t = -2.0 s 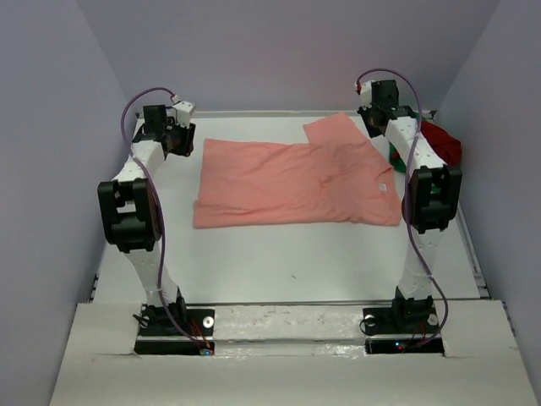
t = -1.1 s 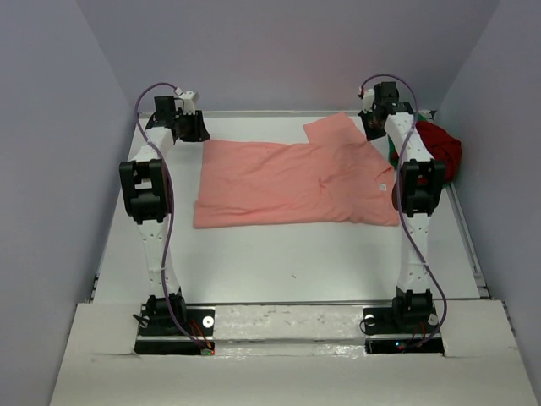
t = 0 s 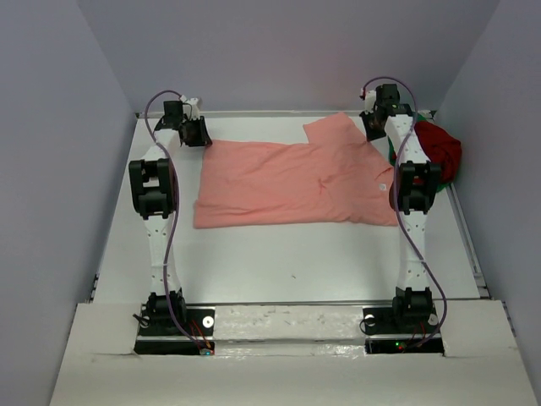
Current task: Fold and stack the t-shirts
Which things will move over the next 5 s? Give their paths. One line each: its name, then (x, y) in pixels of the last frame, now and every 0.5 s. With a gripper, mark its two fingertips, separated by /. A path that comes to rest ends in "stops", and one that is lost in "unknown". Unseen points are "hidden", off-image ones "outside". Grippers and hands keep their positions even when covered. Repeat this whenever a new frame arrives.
robot's left gripper: (209, 143)/(212, 143) (213, 144)/(213, 144) (214, 142)/(214, 142) (216, 145)/(216, 145) (208, 138)/(208, 138) (209, 137)/(209, 137) (200, 133)/(200, 133) (196, 141)/(196, 141) (197, 145)/(197, 145) stops
robot's right gripper: (368, 140)/(370, 139) (365, 145)/(372, 143) (370, 144)/(370, 144) (371, 145)/(371, 145) (372, 139)/(372, 139) (375, 141)/(375, 141) (379, 138)/(379, 138) (381, 142)/(381, 142) (383, 147)/(383, 147) (386, 154)/(386, 154) (387, 156)/(387, 156)

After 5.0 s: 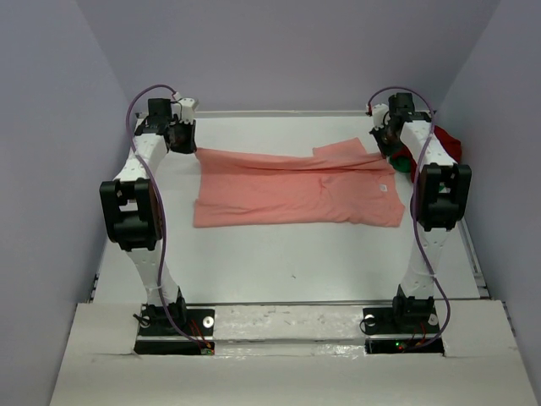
robot's left gripper: (196, 149)/(196, 149) (199, 158)/(199, 158) (201, 165)/(201, 165) (207, 170)/(207, 170) (202, 177)/(202, 177) (199, 180)/(199, 180) (197, 188)/(197, 188) (189, 176)/(190, 177) (179, 168)/(181, 168) (167, 173)/(169, 174) (162, 176)/(165, 176)
robot's right gripper: (387, 156)/(387, 156) (386, 167)/(386, 167) (382, 176)/(382, 176) (382, 177)/(382, 177) (382, 177)/(382, 177) (379, 181)/(388, 175) (378, 184)/(394, 174) (379, 160)/(396, 148) (362, 141)/(373, 136) (341, 147)/(349, 142) (322, 157)/(330, 150)

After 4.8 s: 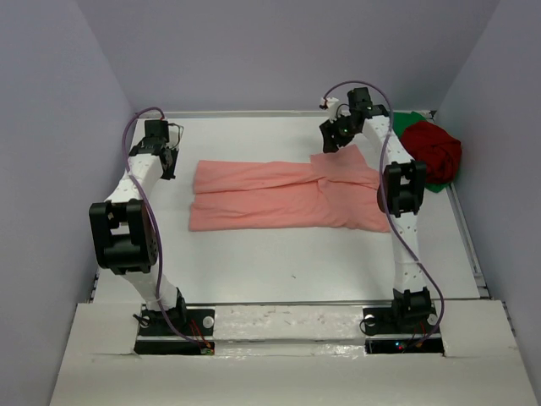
robot's right gripper: (324, 151)/(333, 144) (329, 155)/(337, 148) (332, 154)/(339, 147) (338, 156)/(338, 156) (341, 157)/(341, 157) (346, 166)/(346, 166) (345, 186)/(345, 186) (340, 195)/(340, 195) (339, 206)/(347, 196) (339, 197)/(344, 192) (335, 204)/(340, 199)

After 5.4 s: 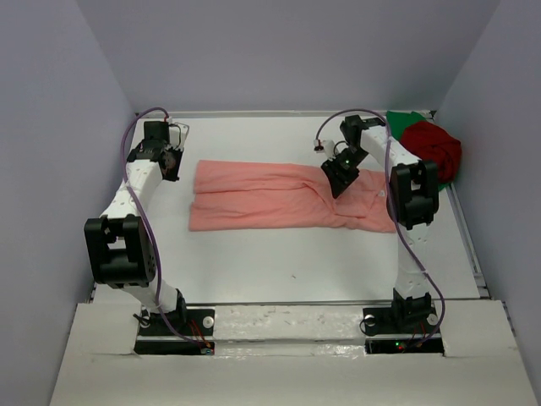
robot's right gripper: (334, 197)/(339, 193) (336, 192)/(342, 187) (338, 193)/(339, 192) (338, 195)/(338, 195) (335, 195)/(335, 195) (326, 195)/(326, 195) (319, 199)/(319, 199) (314, 208)/(314, 208) (309, 215)/(309, 215) (308, 226)/(311, 222) (303, 219)/(308, 212)

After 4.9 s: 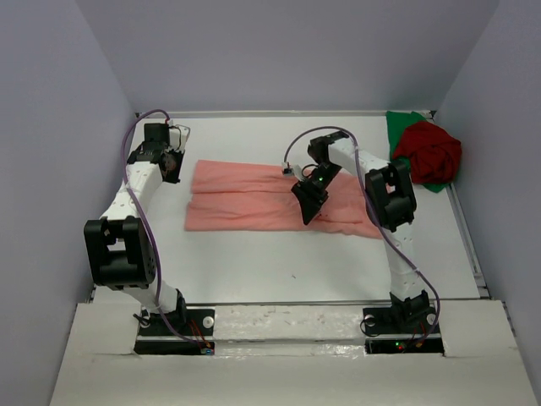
robot's right gripper: (304, 224)/(309, 217) (307, 197)/(307, 196) (320, 217)/(320, 217) (320, 208)/(320, 208) (328, 210)/(328, 210) (331, 213)/(331, 213) (338, 221)/(338, 221) (327, 202)/(327, 202) (327, 211)/(327, 211) (335, 223)/(335, 223) (344, 225)/(344, 225)

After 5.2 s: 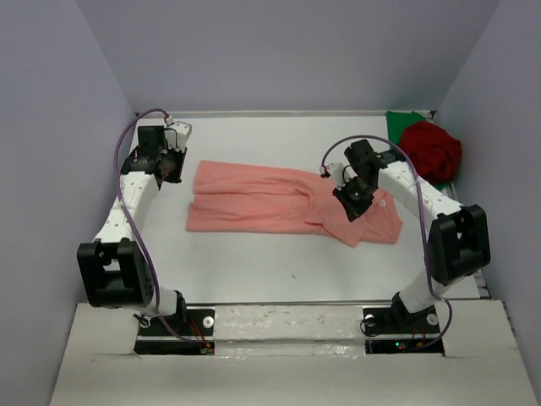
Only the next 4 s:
robot's left gripper: (174, 172)/(180, 174) (198, 172)/(198, 172) (221, 181)/(221, 181) (226, 175)/(229, 178) (252, 174)/(256, 180) (255, 178)/(259, 183) (259, 181)/(262, 187) (262, 183)/(262, 183) (261, 185)/(261, 185)
robot's right gripper: (350, 220)/(350, 220) (367, 198)/(367, 198) (374, 194)/(374, 194) (360, 194)/(368, 190) (362, 202)/(367, 200) (362, 203)/(366, 201) (362, 203)/(366, 201) (362, 205)/(364, 204) (362, 207)/(363, 206)

